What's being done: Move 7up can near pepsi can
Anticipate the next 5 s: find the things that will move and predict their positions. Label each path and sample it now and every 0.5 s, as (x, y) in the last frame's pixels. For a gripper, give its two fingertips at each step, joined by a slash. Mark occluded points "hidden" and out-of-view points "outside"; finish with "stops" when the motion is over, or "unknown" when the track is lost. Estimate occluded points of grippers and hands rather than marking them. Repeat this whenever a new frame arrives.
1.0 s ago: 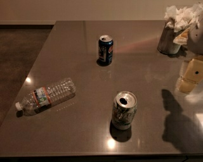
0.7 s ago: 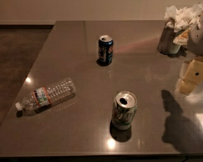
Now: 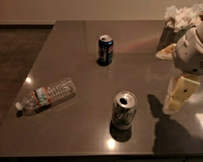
green and silver 7up can: (124, 110) (124, 110) (124, 110) (124, 110) (124, 110) (123, 99) (118, 85) (112, 71) (110, 62) (113, 59) (114, 58)
robot gripper with yellow fingers: (166, 112)/(156, 56) (151, 124)/(140, 64) (140, 132)/(130, 70) (131, 132)/(122, 78) (118, 118)/(115, 91) (116, 104)/(114, 81) (110, 89)/(111, 69) (103, 72)/(106, 55) (101, 61)/(105, 47) (105, 58)/(108, 45) (105, 56)/(109, 44)

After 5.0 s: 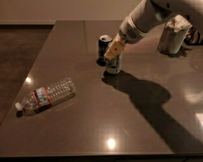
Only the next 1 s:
robot gripper with yellow fingers: (105, 56)/(109, 44) (107, 57)/(111, 43) (105, 61)/(113, 41)

